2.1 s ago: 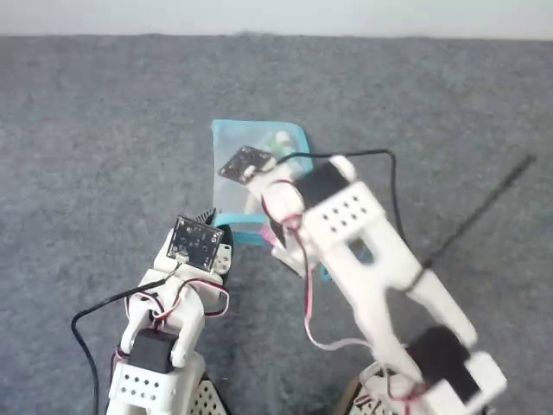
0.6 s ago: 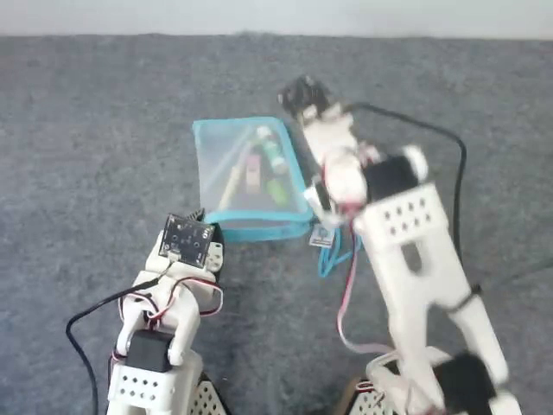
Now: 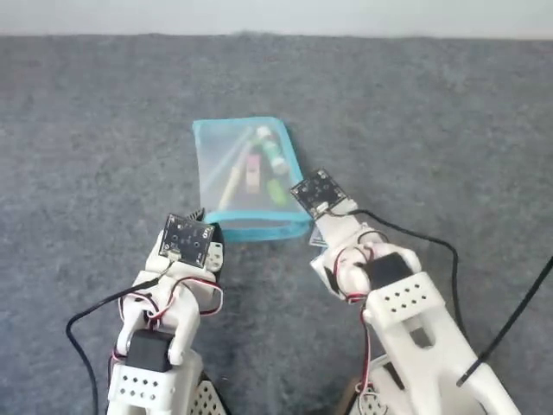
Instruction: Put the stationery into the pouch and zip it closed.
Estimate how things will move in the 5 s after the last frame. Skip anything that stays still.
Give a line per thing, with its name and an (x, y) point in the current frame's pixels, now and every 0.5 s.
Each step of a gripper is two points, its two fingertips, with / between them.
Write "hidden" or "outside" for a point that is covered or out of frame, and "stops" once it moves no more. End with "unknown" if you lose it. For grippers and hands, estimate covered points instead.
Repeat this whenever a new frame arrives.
right gripper: (317, 230)/(332, 219) (315, 231)/(331, 220) (316, 228)/(330, 218) (316, 226)/(329, 217) (315, 226)/(327, 217) (314, 227)/(326, 219) (320, 224)/(332, 215) (322, 222)/(334, 214) (307, 227)/(321, 218) (314, 222)/(325, 214) (318, 223)/(327, 217)

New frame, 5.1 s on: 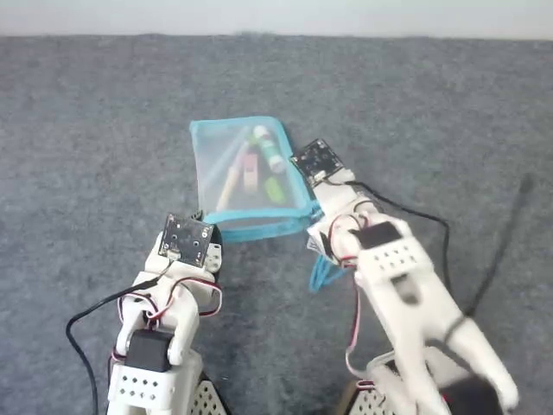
translucent pouch with blue trim: (250, 178) (251, 180) (256, 183) (259, 185) (259, 185) (259, 185) (259, 185) (259, 185) (258, 184) (255, 181) (250, 171)
pink eraser: (251, 173) (251, 174) (257, 177) (261, 179) (262, 180) (262, 180) (262, 180) (261, 180) (261, 180) (260, 181) hidden
left gripper: (203, 210)/(211, 220) (203, 211)/(212, 221) (204, 212)/(212, 221) (205, 213)/(213, 222) (205, 213)/(213, 222) (205, 213)/(213, 222) (205, 213)/(213, 222) (205, 213)/(213, 222) (205, 213)/(213, 222) (203, 212)/(212, 222) (170, 205)/(194, 209)
right gripper: (319, 224)/(327, 218) (286, 260)/(295, 253) (273, 293)/(280, 285) (272, 299)/(282, 277) (289, 267)/(329, 225) (296, 257)/(340, 207) (298, 255)/(339, 200) (292, 244)/(326, 195) (285, 232)/(313, 190) (281, 217)/(298, 195) (278, 191)/(289, 182)

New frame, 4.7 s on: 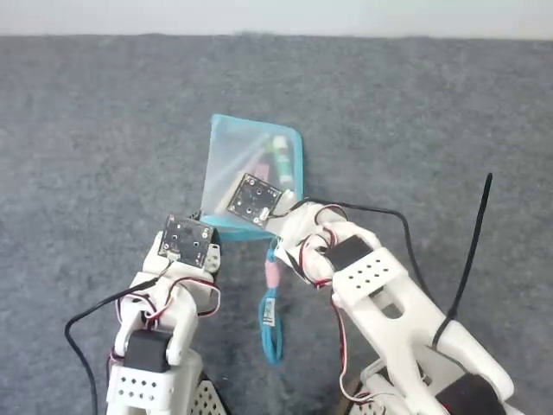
translucent pouch with blue trim: (253, 179) (247, 165) (246, 161) (244, 156) (244, 156) (244, 159) (243, 164) (242, 169) (245, 173) (262, 171) (280, 169)
pink eraser: (259, 182) hidden hidden hidden hidden hidden hidden hidden (262, 175) (277, 171) (293, 167)
left gripper: (201, 211)/(211, 221) (149, 201)/(182, 201) (173, 205)/(213, 212) (196, 209)/(243, 224) (214, 214)/(262, 235) (227, 220)/(273, 244) (225, 221)/(260, 240) (219, 220)/(240, 234) (213, 218)/(223, 228) (207, 217)/(216, 225) (200, 215)/(209, 223)
right gripper: (281, 210)/(291, 200) (276, 179)/(287, 170) (275, 178)/(285, 169) (274, 176)/(284, 167) (274, 179)/(284, 170) (275, 185)/(285, 176) (273, 193)/(284, 184) (271, 201)/(282, 193) (274, 207)/(284, 199) (296, 201)/(306, 193) (318, 196)/(328, 188)

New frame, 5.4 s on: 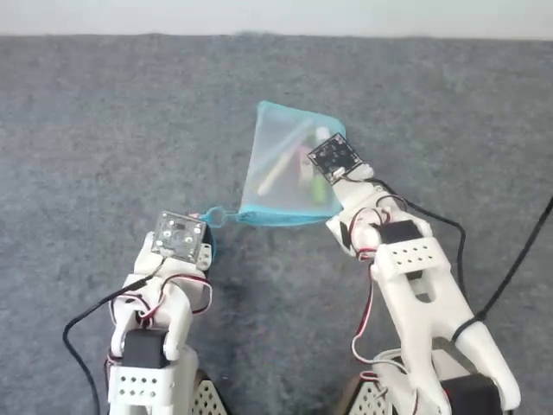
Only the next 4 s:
translucent pouch with blue trim: (294, 168) (281, 179) (289, 182) (291, 185) stops
pink eraser: (306, 164) (285, 167) (293, 169) (294, 171) stops
left gripper: (195, 214)/(204, 220) (189, 208)/(224, 220) (218, 218)/(241, 229) (226, 228)/(247, 238) (234, 238)/(254, 247) (192, 220)/(234, 226) (158, 204)/(218, 206) (163, 211)/(219, 219) (171, 227)/(223, 244)
right gripper: (335, 191)/(346, 184) (375, 216)/(398, 207) (371, 222)/(393, 211) (371, 222)/(393, 211) (371, 222)/(393, 211) (375, 223)/(397, 213) (380, 222)/(400, 215) (386, 226)/(403, 220) (390, 233)/(405, 227)

